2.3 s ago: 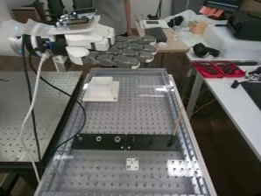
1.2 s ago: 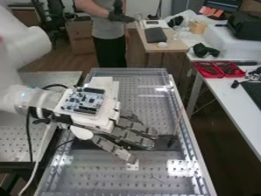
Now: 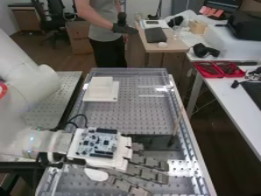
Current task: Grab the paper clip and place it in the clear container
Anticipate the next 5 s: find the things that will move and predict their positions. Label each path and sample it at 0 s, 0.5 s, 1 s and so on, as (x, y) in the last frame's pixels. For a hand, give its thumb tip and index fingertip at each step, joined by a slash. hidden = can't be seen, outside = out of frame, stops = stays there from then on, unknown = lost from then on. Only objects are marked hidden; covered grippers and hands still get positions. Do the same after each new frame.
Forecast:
five-fingered robot hand: (138, 150)/(143, 148) (138, 153)/(143, 151) (139, 155)/(145, 154) (138, 154)/(144, 152) (138, 153)/(143, 151) (137, 154)/(143, 152) (138, 154)/(144, 152) (138, 153)/(145, 151) (139, 152)/(145, 151) (140, 150)/(145, 148) (141, 148)/(146, 146)

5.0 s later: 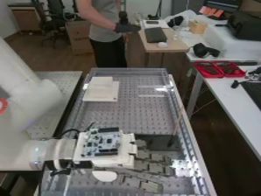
five-fingered robot hand: (141, 148)/(146, 146) (146, 107)/(153, 103) (152, 65)/(160, 61) (153, 52)/(162, 48) (158, 70)/(167, 67) (159, 77)/(167, 75) (161, 75)/(173, 73) (153, 55)/(167, 53) (147, 44)/(164, 43) (144, 39)/(161, 38) (142, 35)/(159, 32)
black-gloved human hand (left): (136, 28)/(141, 28) (136, 17)/(140, 16) (135, 6)/(140, 4) (137, 9)/(142, 8) (139, 18)/(143, 18) (139, 20)/(144, 20) (137, 9)/(143, 9) outside outside outside outside
bare human hand (right): (125, 39)/(126, 43) (126, 37)/(127, 41) (126, 35)/(128, 39) outside outside (129, 36)/(129, 40) (133, 31)/(136, 35) (144, 34)/(150, 36) (148, 35)/(156, 36) (147, 33)/(155, 34) (140, 27)/(146, 30)

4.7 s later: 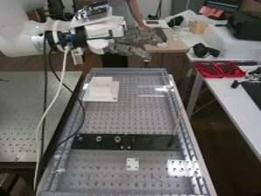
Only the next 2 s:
five-fingered robot hand: (143, 37)/(159, 37) (142, 33)/(158, 30) (142, 31)/(158, 25) stops
bare human hand (right): (147, 31)/(155, 33) (135, 24)/(139, 27) (128, 20)/(130, 24) stops

